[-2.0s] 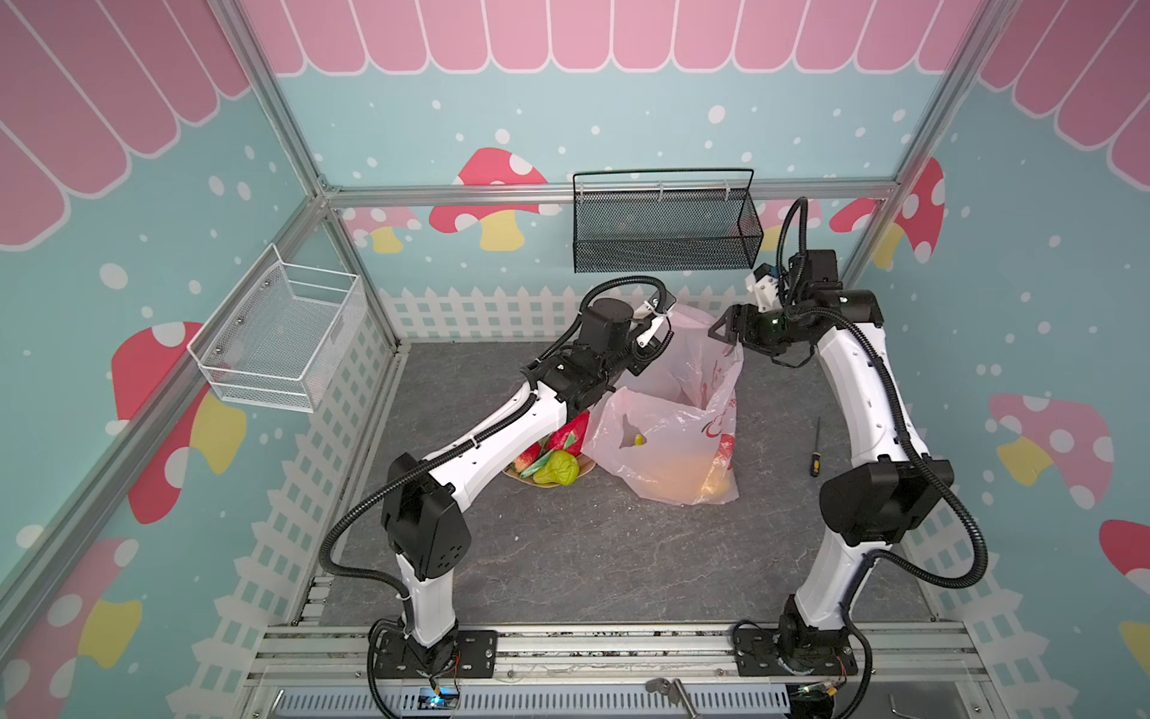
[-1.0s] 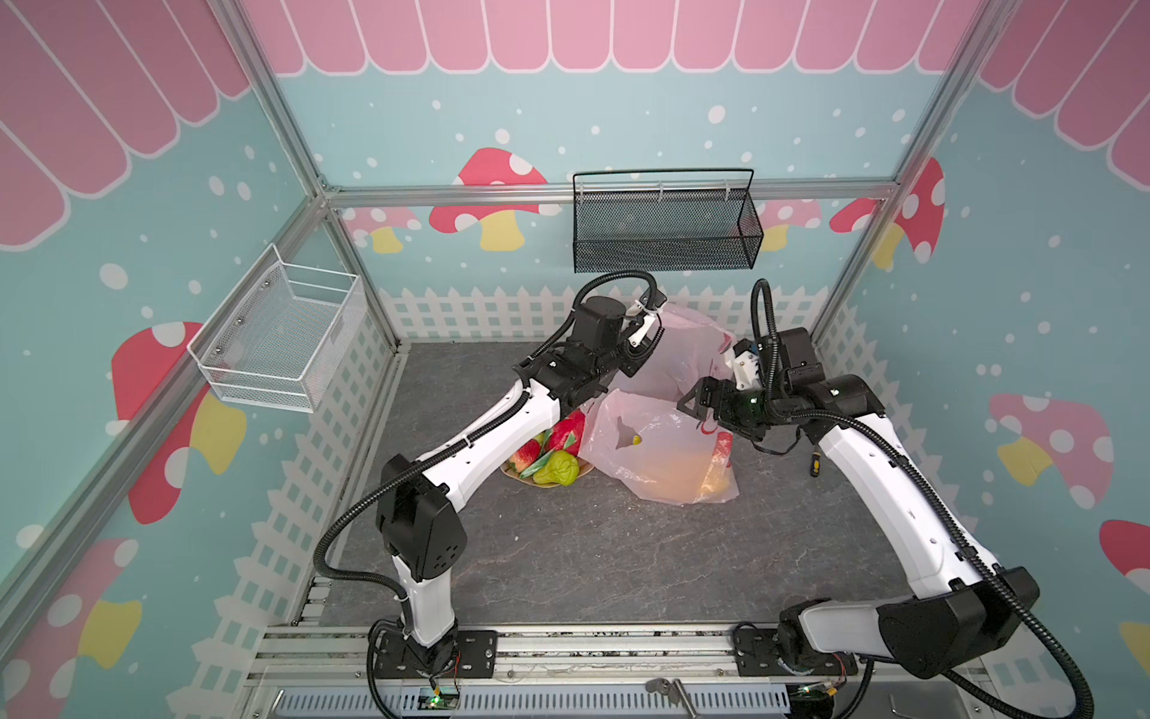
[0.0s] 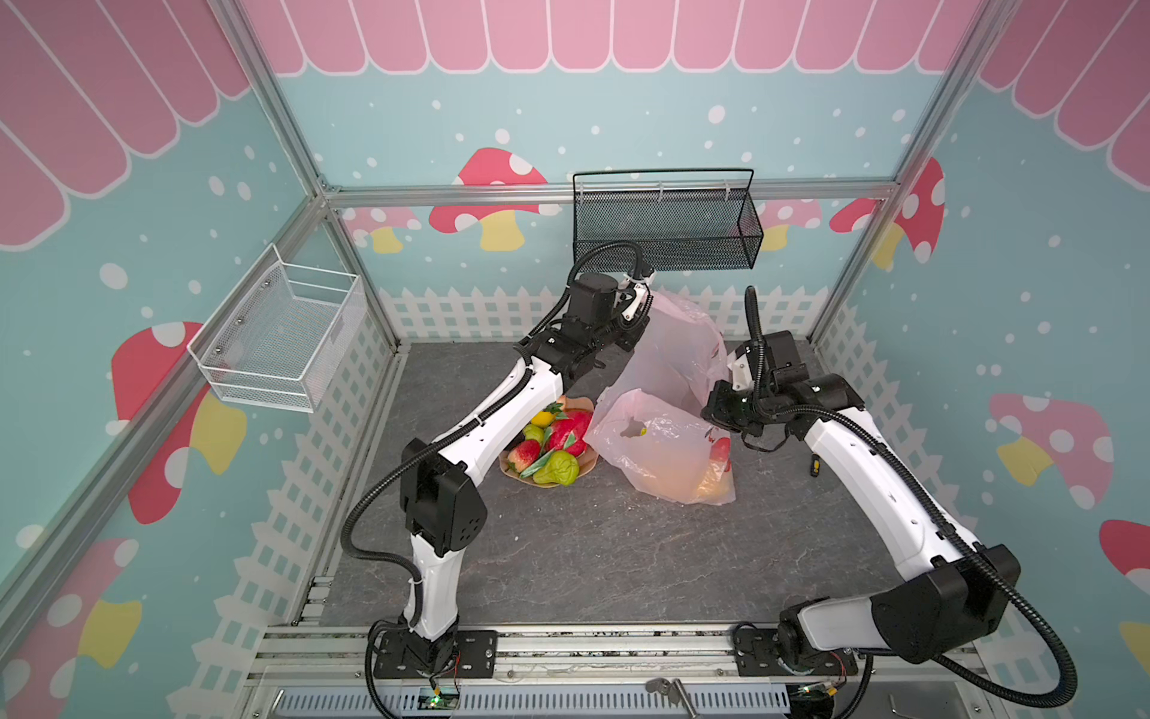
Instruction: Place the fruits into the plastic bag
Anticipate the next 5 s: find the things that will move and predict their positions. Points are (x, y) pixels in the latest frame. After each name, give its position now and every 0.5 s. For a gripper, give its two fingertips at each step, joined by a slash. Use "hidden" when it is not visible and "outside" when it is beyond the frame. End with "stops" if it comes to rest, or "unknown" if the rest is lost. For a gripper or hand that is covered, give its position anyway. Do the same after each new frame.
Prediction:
robot's left gripper: (640, 305)/(641, 306) (630, 289)/(634, 291) (603, 306)/(632, 314) (550, 316)/(591, 319) (528, 382)/(569, 383) (518, 403)/(559, 405) (528, 388)/(567, 389) (528, 394)/(566, 395) (535, 398)/(568, 398) (540, 401)/(562, 400) (530, 353)/(553, 352)
robot's right gripper: (703, 413)/(703, 413) (702, 424)/(702, 424) (697, 428)/(697, 428) stops

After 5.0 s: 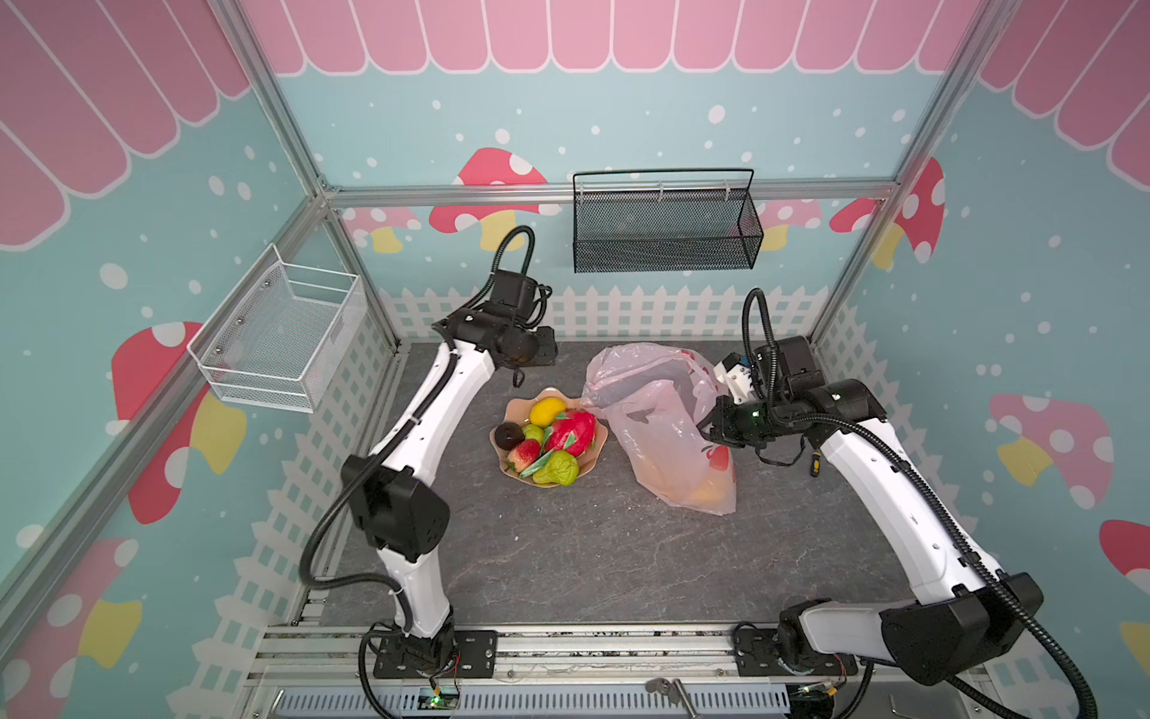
pink plastic bag: (665, 422) (667, 422) (675, 432) (683, 442) (689, 448) stops
red apple: hidden (604, 368) (627, 387) (651, 406) (662, 423) (652, 429) (631, 401) (638, 409) (653, 427) (667, 444) (667, 453)
robot's left gripper: (530, 353)/(553, 352) (594, 371)/(614, 386) (639, 363)/(658, 376) (645, 379)/(663, 392) (653, 429)/(668, 446) (636, 422)/(651, 434) (619, 401)/(636, 411) (632, 379)/(651, 389) (657, 412)/(675, 422) (661, 446)/(676, 458) (660, 454)/(676, 463)

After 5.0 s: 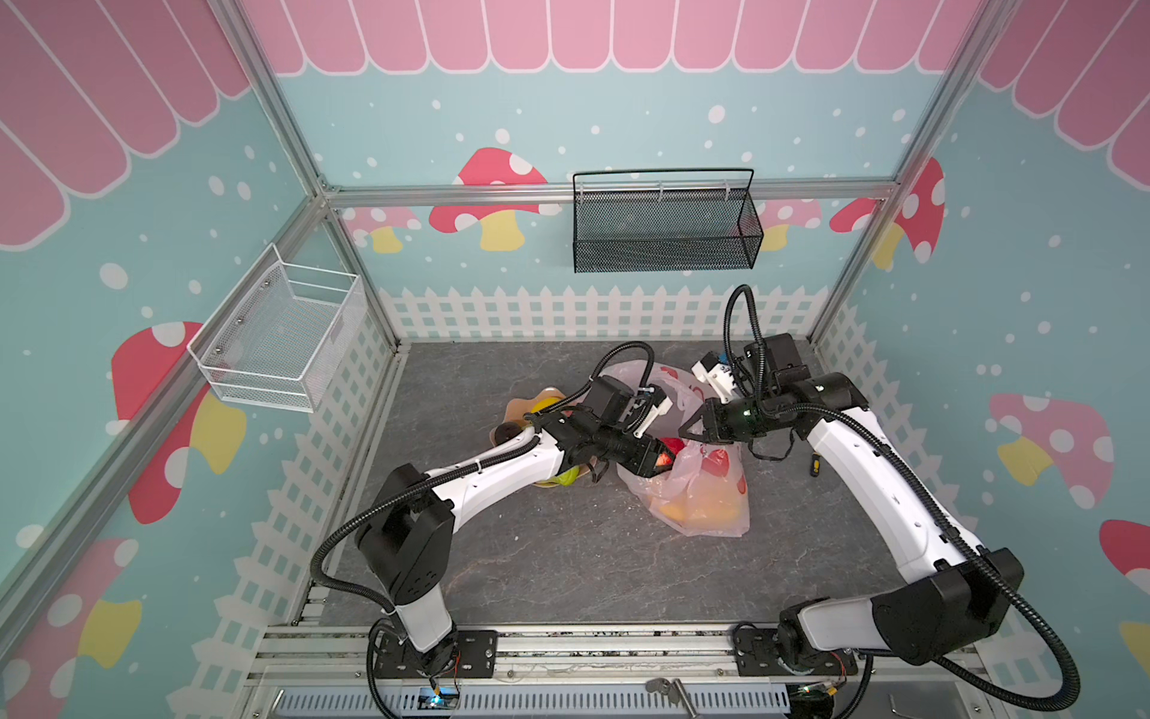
red apple: (667, 453) (643, 413) (643, 415) hidden hidden hidden hidden hidden hidden hidden hidden
robot's left gripper: (660, 454)/(676, 463) (638, 418)/(653, 426) (641, 413)/(657, 422) (674, 425)/(689, 434) (677, 441)/(693, 450) (660, 449)/(684, 461) (638, 430)/(663, 442) (604, 400)/(634, 412) (610, 383)/(639, 404) (614, 351)/(618, 354) (605, 354)/(606, 354)
robot's right gripper: (679, 432)/(679, 432) (681, 432)/(681, 432) (681, 434)/(681, 434) (681, 435)/(681, 435) (680, 435)/(680, 435) (680, 436)/(680, 436) (686, 436)/(686, 436) (690, 437)/(690, 437) (690, 439)/(690, 439) (696, 452)/(696, 452) (735, 419)/(735, 419)

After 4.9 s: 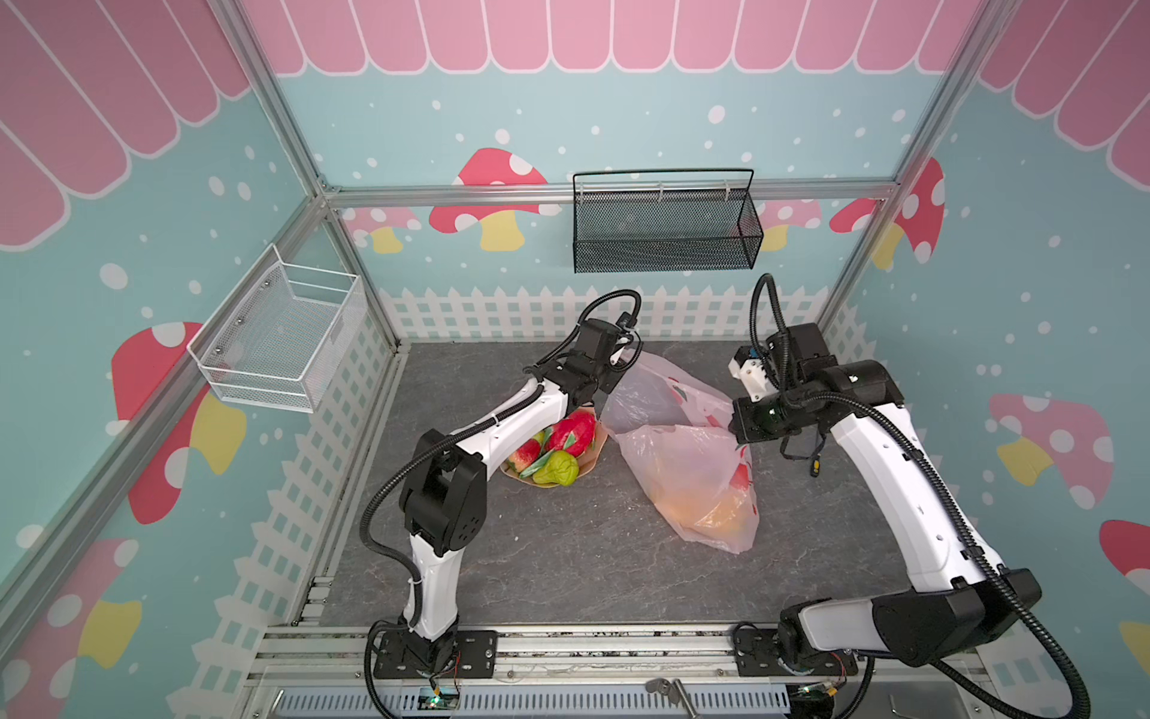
robot's left gripper: (607, 355)/(607, 355) (602, 333)/(614, 338) (583, 357)/(615, 358) (558, 367)/(590, 361) (576, 395)/(607, 401) (547, 418)/(582, 426) (542, 441)/(578, 457) (544, 456)/(579, 472) (546, 458)/(579, 474) (550, 461)/(578, 475) (557, 458)/(578, 469)
robot's right gripper: (730, 429)/(730, 429) (714, 441)/(714, 441) (705, 441)/(705, 441) stops

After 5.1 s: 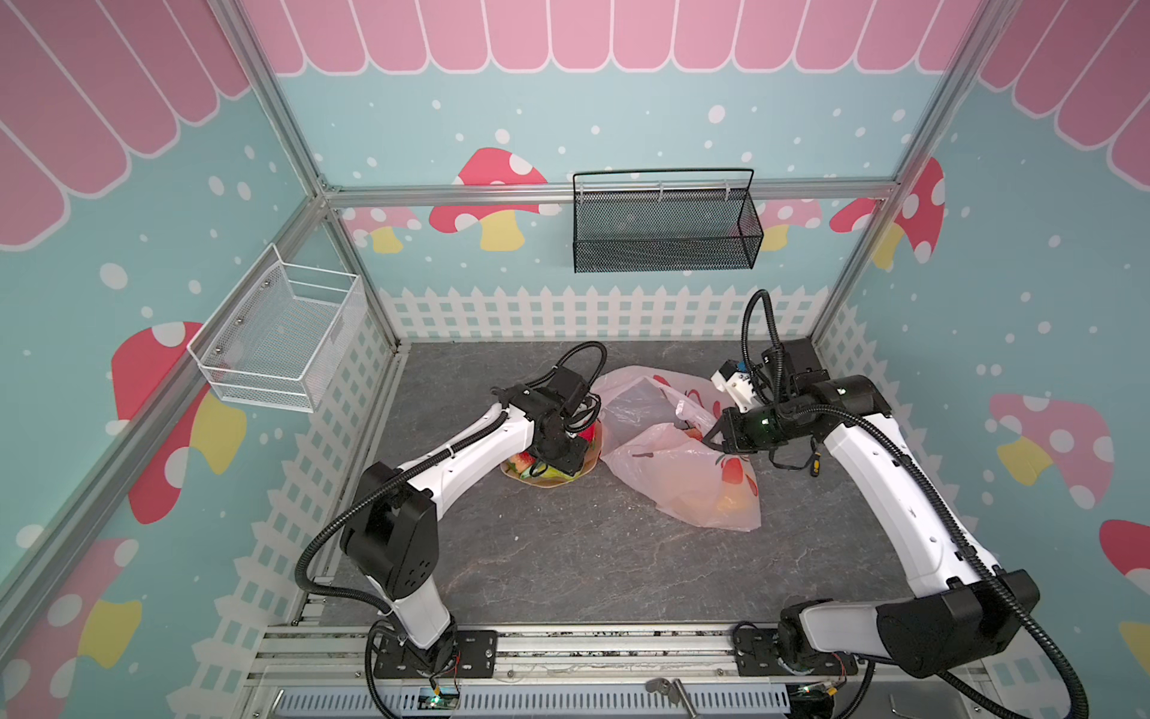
bumpy green fruit: (561, 464) (568, 439) (603, 436) (622, 431) hidden hidden (660, 440) (657, 442) stops
robot's left gripper: (557, 456)/(578, 466) (556, 430)/(577, 441) (600, 430)/(614, 450) (614, 419)/(625, 439) (625, 422)/(634, 442) (647, 425)/(657, 443) (658, 429)/(673, 451) (665, 436)/(683, 459) (635, 402)/(658, 422) (552, 404)/(582, 414) (486, 422)/(518, 414)

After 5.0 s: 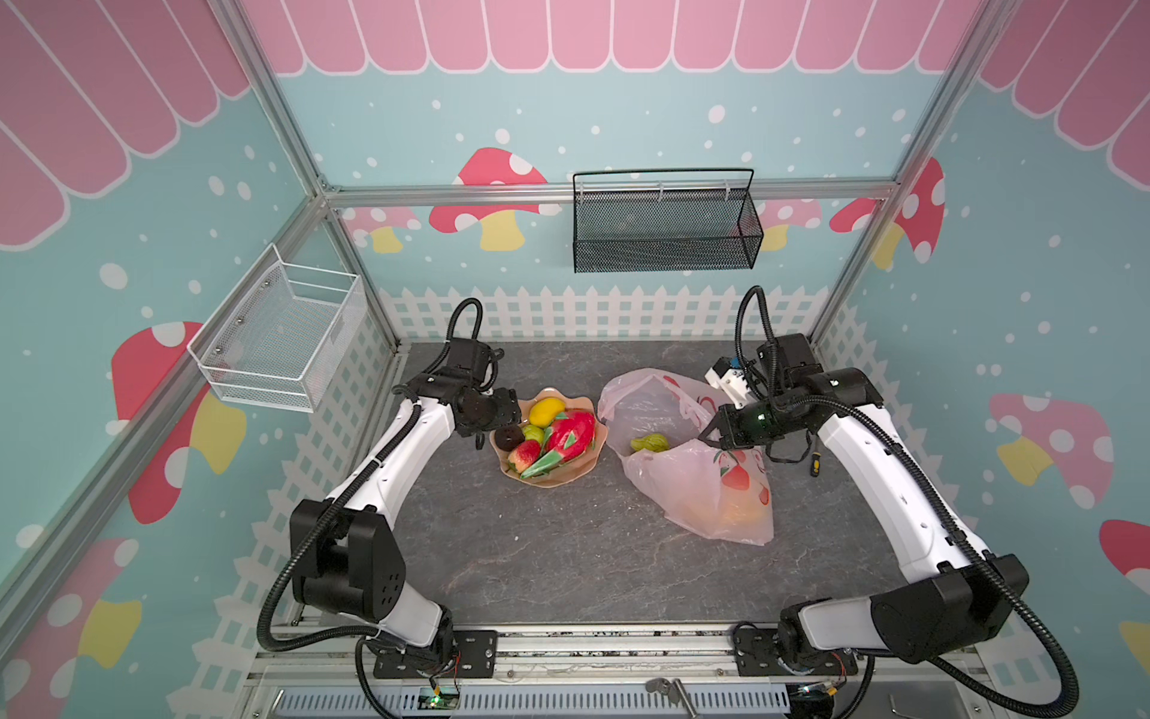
robot's left gripper: (486, 422)/(518, 414) (488, 433)/(519, 425) (493, 435)/(522, 428) (498, 434)/(520, 429) (497, 428)/(518, 423) (499, 403)/(521, 401) (573, 402)/(591, 415) (629, 412)/(644, 429) (637, 427)/(649, 444) (640, 426)/(651, 444) (662, 437)/(672, 455)

